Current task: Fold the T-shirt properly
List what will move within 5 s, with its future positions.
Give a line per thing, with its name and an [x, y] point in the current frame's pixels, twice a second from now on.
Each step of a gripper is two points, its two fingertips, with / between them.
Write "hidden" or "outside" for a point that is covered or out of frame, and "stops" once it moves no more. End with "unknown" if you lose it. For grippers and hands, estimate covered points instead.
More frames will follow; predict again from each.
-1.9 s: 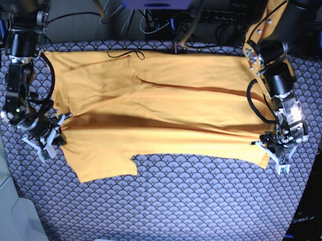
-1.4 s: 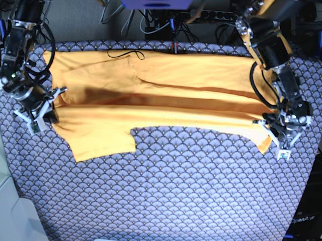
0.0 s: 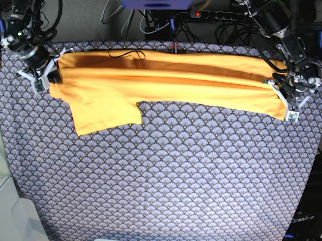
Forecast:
robot's left gripper: [281, 96]/[280, 96] [282, 96]/[281, 96] [282, 96]/[281, 95] [288, 96]/[278, 94] [289, 96]/[276, 94] [294, 100]/[280, 98] [299, 97]/[285, 95] [299, 94]/[285, 93] stops
robot's right gripper: [61, 82]/[60, 82] [61, 76]/[61, 76] [64, 70]/[63, 70] [63, 64]/[62, 64] [62, 62]/[55, 65] [47, 67]/[33, 70] [39, 82]/[25, 85] [63, 115]/[50, 120] [77, 120]/[64, 125] [83, 119]/[71, 122] [83, 121]/[82, 121]

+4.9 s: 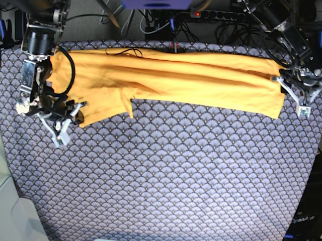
yellow T-shirt: [157, 82] [158, 81] [160, 81] [163, 79] [165, 78] [165, 78] [165, 78] [165, 78] [165, 78] [165, 79] [164, 81]
robot's left gripper: [299, 93]/[285, 92] [300, 93]/[287, 91] [301, 92]/[287, 91] [300, 88]/[286, 86] [299, 84]/[286, 82] [303, 86]/[290, 84] [309, 91]/[294, 89] [299, 95]/[276, 93] [290, 92]/[269, 91] [281, 91]/[262, 91] [264, 97]/[262, 97]
robot's right gripper: [83, 120]/[81, 121] [76, 126]/[75, 126] [78, 91]/[77, 91] [73, 67]/[72, 67] [66, 61]/[65, 62] [63, 66]/[62, 66] [67, 64]/[58, 69] [69, 63]/[56, 70] stops

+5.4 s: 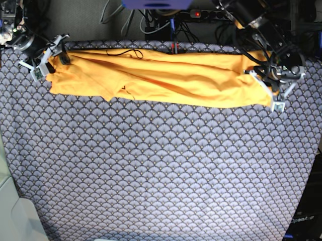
yellow T-shirt: [162, 77] [155, 79] [146, 78] [142, 78] [138, 78] [134, 79] stops
robot's left gripper: [265, 83]/[263, 83] [252, 102]/[250, 102] [228, 98]/[226, 97] [179, 104]/[177, 102] [153, 95]/[151, 93] [153, 91]/[151, 89] [147, 103]/[129, 86] [190, 99]/[190, 99] [193, 93]/[193, 93] [194, 94]/[193, 94] [201, 93]/[201, 93]
robot's right gripper: [69, 63]/[56, 70] [69, 63]/[56, 70] [69, 64]/[55, 71] [69, 64]/[55, 72] [69, 65]/[55, 72] [68, 67]/[55, 74] [68, 67]/[55, 74] [68, 67]/[55, 75] [45, 75]/[31, 82] [53, 76]/[36, 83] [58, 76]/[44, 79]

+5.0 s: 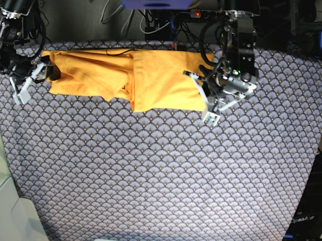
yellow T-shirt: [134, 78] [134, 78] [135, 78] [142, 79] [150, 80] [166, 81] [173, 81] stops
robot's left gripper: [201, 93]/[201, 93] [201, 94]/[201, 94] [216, 101]/[216, 101] [228, 89]/[228, 89] [229, 81]/[229, 81] [229, 80]/[229, 80] [269, 71]/[269, 71] [280, 63]/[280, 63] stops
robot's right gripper: [58, 76]/[44, 79] [65, 74]/[52, 76] [61, 69]/[59, 70] [73, 78]/[71, 79] [99, 85]/[97, 86] [155, 88]/[153, 91] [177, 92]/[175, 95] [196, 83]/[195, 85] [199, 85]/[197, 89] [204, 83]/[196, 103] [163, 94]/[163, 95]

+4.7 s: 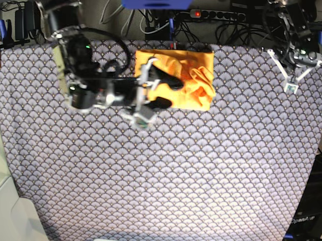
robot's left gripper: [281, 61]/[281, 61] [280, 61]/[280, 61] [281, 60]/[281, 60] [282, 60]/[282, 60] [281, 57]/[280, 57] [280, 53]/[280, 53] [280, 54]/[280, 54] [280, 53]/[280, 53] [280, 53]/[280, 53] [280, 54]/[280, 54] [280, 56]/[280, 56]
robot's right gripper: [183, 86]/[173, 103] [164, 91]/[164, 92] [187, 68]/[186, 68] [193, 59]/[193, 60] [191, 84]/[190, 85] [202, 75]/[202, 75] [211, 67]/[210, 68] [198, 88]/[198, 89] [192, 95]/[192, 95] [199, 88]/[198, 88] [172, 75]/[172, 76]

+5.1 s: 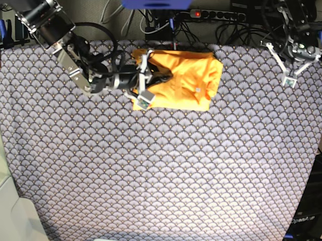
yellow T-shirt: [176, 80] [176, 80] [176, 80] [176, 80] [176, 80] [174, 83] [167, 91] [167, 94] [167, 94] [167, 94] [170, 96]
robot's left gripper: [280, 56]/[280, 56] [280, 57]/[280, 57] [246, 60]/[245, 60] [222, 50]/[222, 50] [211, 58]/[211, 58] [207, 59]/[207, 59] [190, 79]/[190, 79] [217, 97]/[217, 97] [222, 68]/[221, 68] [205, 82]/[204, 82] [196, 96]/[196, 96]
robot's right gripper: [169, 75]/[169, 76] [173, 74]/[173, 75] [111, 105]/[110, 106] [99, 91]/[98, 92] [102, 84]/[101, 85] [102, 80]/[102, 81] [104, 80]/[104, 80] [102, 83]/[101, 84] [101, 106]/[101, 107] [119, 98]/[119, 98] [134, 79]/[134, 79]

